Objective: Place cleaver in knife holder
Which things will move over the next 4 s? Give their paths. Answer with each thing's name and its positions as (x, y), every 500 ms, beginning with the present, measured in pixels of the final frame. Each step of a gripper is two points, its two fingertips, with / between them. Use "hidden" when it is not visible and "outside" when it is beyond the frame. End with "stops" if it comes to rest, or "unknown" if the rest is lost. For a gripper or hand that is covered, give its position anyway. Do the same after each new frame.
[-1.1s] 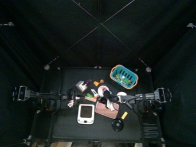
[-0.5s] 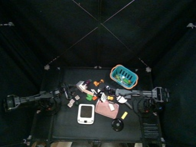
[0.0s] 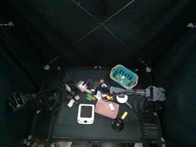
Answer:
toy cleaver: (89, 91) (89, 90) (89, 90) (89, 91) (88, 90) (87, 90) (86, 89) (85, 88) (85, 87)
right gripper: (93, 92)/(92, 94) (93, 91)/(92, 93) (93, 91)/(93, 93) (93, 91)/(93, 93) (93, 91)/(92, 93) (92, 91)/(91, 93) (90, 89)/(88, 92) (86, 86)/(85, 91) (82, 85)/(81, 90)

